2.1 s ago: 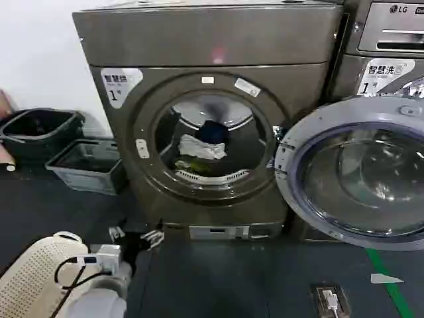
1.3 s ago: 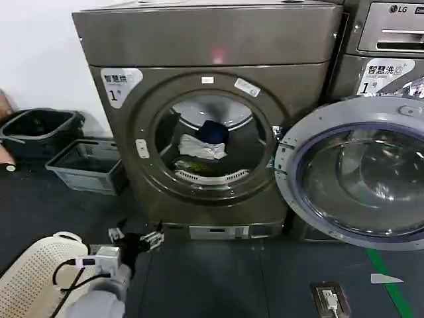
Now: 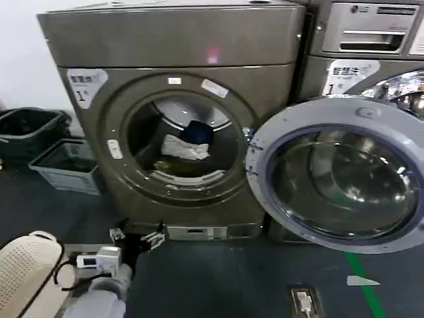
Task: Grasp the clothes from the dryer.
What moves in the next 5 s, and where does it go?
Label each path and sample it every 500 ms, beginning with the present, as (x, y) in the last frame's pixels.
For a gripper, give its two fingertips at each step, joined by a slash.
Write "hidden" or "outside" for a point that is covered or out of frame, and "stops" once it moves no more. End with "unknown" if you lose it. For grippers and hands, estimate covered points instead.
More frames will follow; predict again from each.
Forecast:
yellow-green cloth: (172, 166) (162, 168) (161, 169) (158, 173) (155, 181) (151, 190) (148, 199) (146, 208) (143, 217) (140, 229) (140, 234)

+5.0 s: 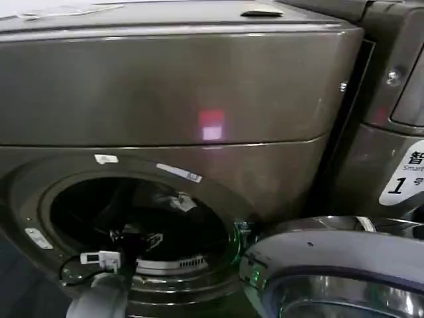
yellow-green cloth: (140, 234) (140, 234) (140, 234) (140, 234) (140, 234) (140, 234) (140, 234) (139, 235) (140, 233) (141, 231) (165, 220)
black two-finger gripper: (127, 218)/(162, 221) (129, 205)/(162, 209) (136, 194)/(165, 202) (143, 194)/(164, 210) (141, 204)/(151, 225) (134, 215)/(138, 236) (133, 219)/(136, 240) (132, 224)/(135, 241) (134, 225)/(137, 237) (136, 226)/(138, 232) (158, 211)/(160, 215)

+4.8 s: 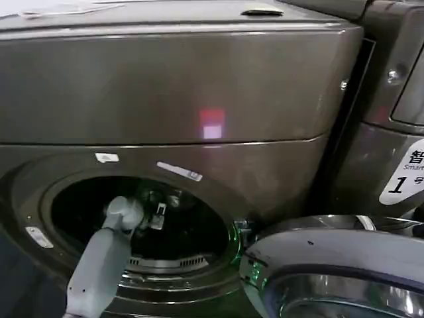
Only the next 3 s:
yellow-green cloth: (144, 227) (186, 211) (184, 203) (181, 202) (182, 204) stops
black two-finger gripper: (140, 223)/(142, 227) (175, 196)/(178, 200) (169, 186)/(172, 189) stops

